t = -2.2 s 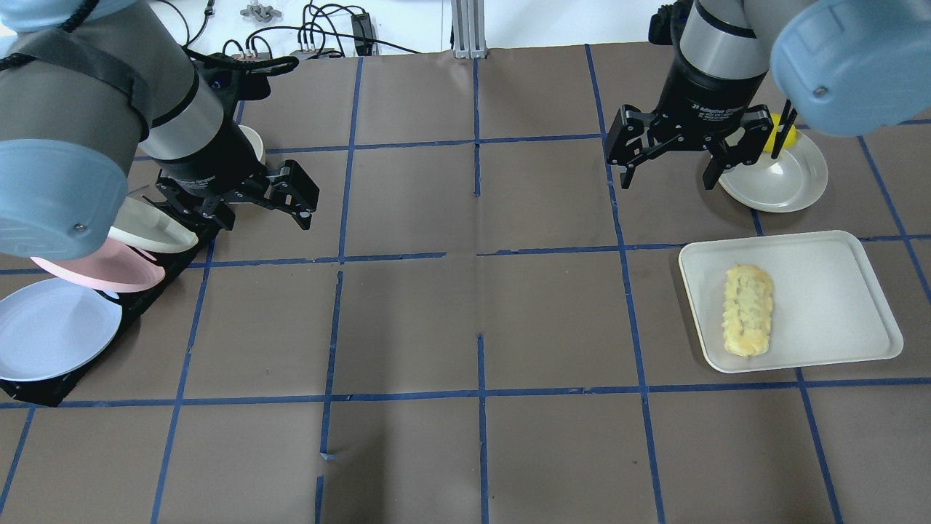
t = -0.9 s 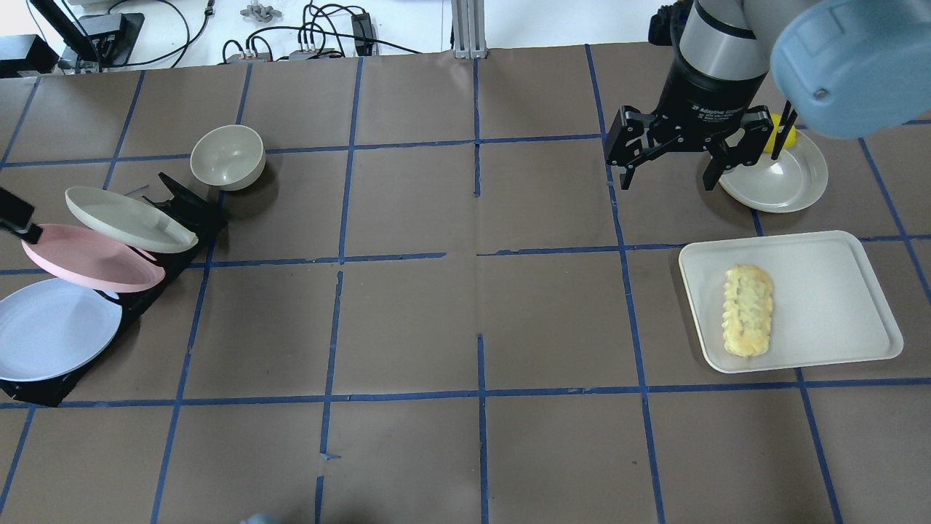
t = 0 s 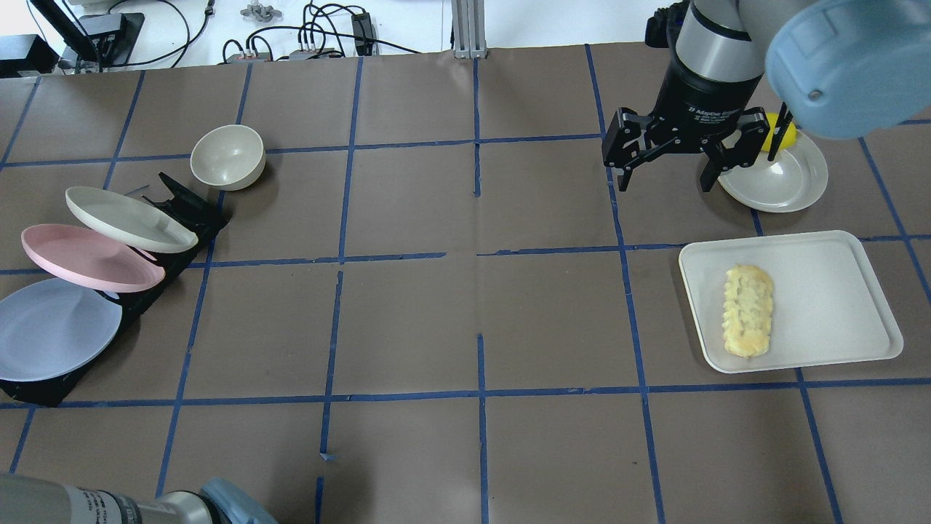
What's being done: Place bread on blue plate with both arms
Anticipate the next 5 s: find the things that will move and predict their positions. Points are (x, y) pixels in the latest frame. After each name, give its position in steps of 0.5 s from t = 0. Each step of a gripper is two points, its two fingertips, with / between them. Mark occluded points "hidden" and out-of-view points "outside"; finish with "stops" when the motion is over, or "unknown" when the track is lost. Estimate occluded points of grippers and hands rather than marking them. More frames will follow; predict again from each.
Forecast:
blue plate: (51, 330) (51, 330) (51, 330) (51, 330) (52, 330) (45, 330) (23, 335) (10, 328) (48, 285) (243, 236) (418, 222)
robot's left gripper: outside outside outside/(17, 309) outside/(19, 314) outside/(15, 319) outside outside outside (16, 242)/(20, 242) (245, 200)/(248, 200) (385, 217)/(387, 216)

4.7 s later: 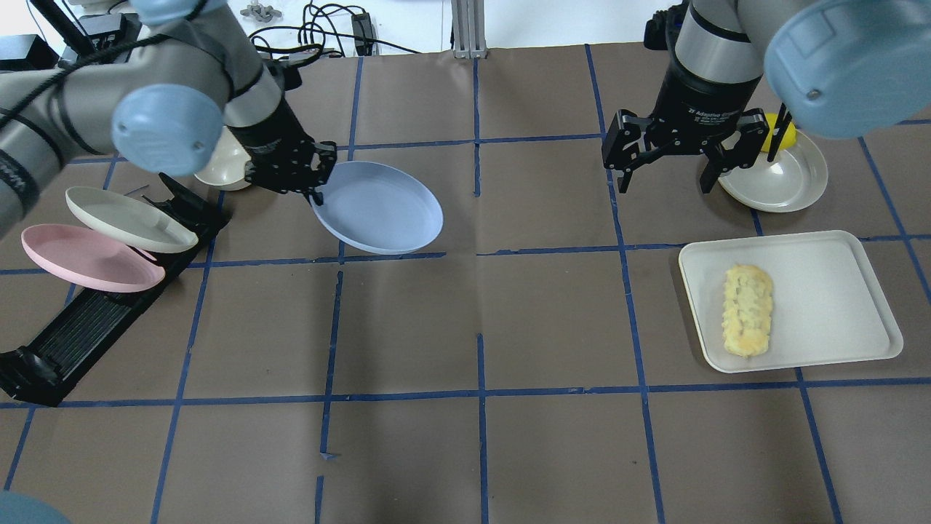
blue plate: (377, 207) (453, 235) (484, 254) stops
long yellow bread: (748, 310) (748, 310) (748, 310) (748, 310) (748, 310) (748, 310) (748, 310) (748, 307) (749, 295) (750, 282) (689, 259)
robot's left gripper: (319, 202)/(321, 202) (415, 231)/(417, 231) (425, 244)/(436, 242) (349, 223)/(399, 216) (260, 207)/(324, 198) (234, 207)/(305, 199) (236, 223)/(311, 214) (241, 232)/(316, 222) (243, 235)/(317, 225) (243, 239)/(317, 229) (244, 242)/(317, 233)
robot's right gripper: (624, 186)/(700, 187) (625, 188)/(701, 189) (626, 188)/(702, 189) (639, 195)/(715, 194) (713, 221)/(790, 223) (740, 271)/(811, 282) (735, 304)/(800, 320) (717, 301)/(776, 318) (724, 311)/(755, 320) (752, 288)/(760, 290) (694, 236)/(701, 237)

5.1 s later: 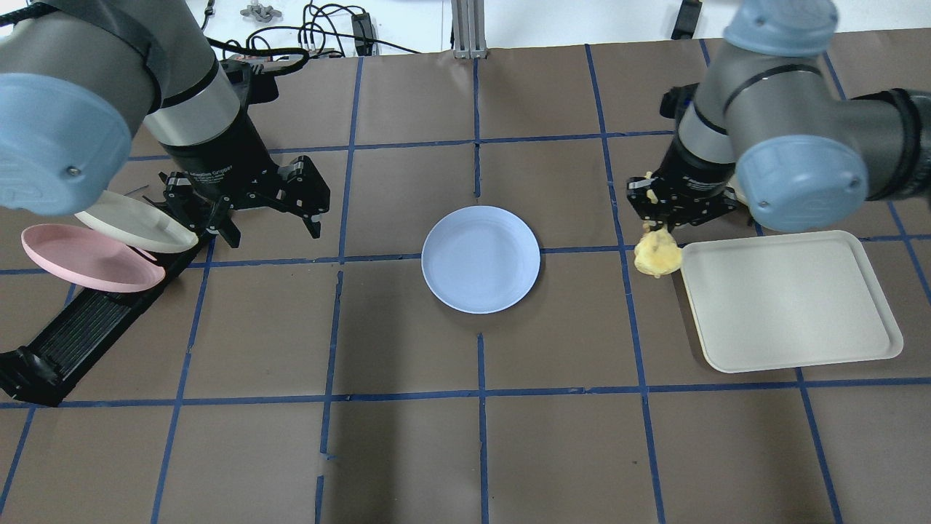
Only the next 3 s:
long yellow bread: (658, 250) (539, 254) (484, 278) (472, 278) stops
robot's right gripper: (657, 230)/(664, 231) (516, 237)/(523, 236) (476, 262)/(482, 262) (467, 266)/(493, 264) (498, 213)/(559, 211) (617, 168)/(691, 171) (646, 185)/(723, 190)

